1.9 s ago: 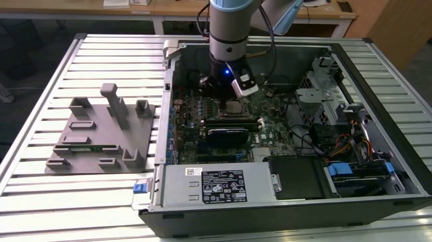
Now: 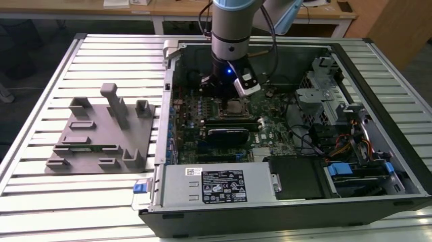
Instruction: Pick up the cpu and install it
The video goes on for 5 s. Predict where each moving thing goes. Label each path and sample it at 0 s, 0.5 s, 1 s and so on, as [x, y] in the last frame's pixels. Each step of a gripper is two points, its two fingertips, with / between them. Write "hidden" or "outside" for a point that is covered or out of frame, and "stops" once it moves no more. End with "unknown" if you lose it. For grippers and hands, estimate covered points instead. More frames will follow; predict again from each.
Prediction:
gripper: [224, 108]/[223, 108] [224, 107]/[224, 107] [224, 105]/[224, 105] [224, 103]/[224, 103] [225, 103]/[225, 103] [228, 102]/[228, 102] [231, 102]/[231, 102] stops

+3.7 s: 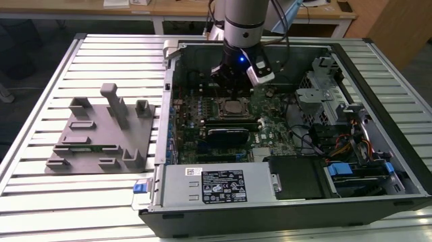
gripper: [233, 101]/[233, 101] [233, 100]/[233, 100] [233, 100]/[233, 100] [232, 100]/[232, 100] [230, 101]/[230, 101] [228, 101]/[227, 101] [226, 101]/[225, 101] [226, 99]/[225, 99] [226, 97]/[226, 97] stops

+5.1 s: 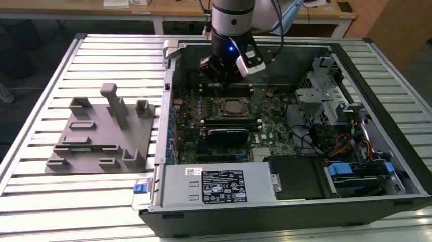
gripper: [225, 95]/[225, 95] [222, 95]/[221, 95] [218, 96]/[218, 96] [215, 96]/[215, 96] [213, 95]/[213, 95] [212, 93]/[212, 93] [210, 91]/[210, 91] [209, 90]/[209, 90] [208, 87]/[208, 87] stops

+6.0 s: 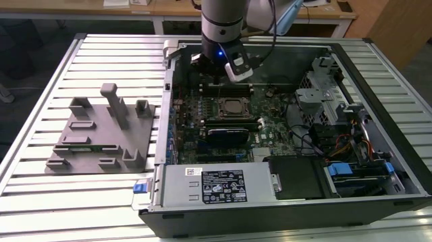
metal CPU socket lever: [219, 90] [230, 93] stops
gripper: [216, 85]/[216, 85] [226, 86]/[226, 86] [230, 86]/[230, 86] [231, 87]/[231, 87] [231, 87]/[231, 87] [232, 87]/[232, 87] [234, 88]/[234, 88] [234, 90]/[234, 90] [235, 92]/[235, 92] stops

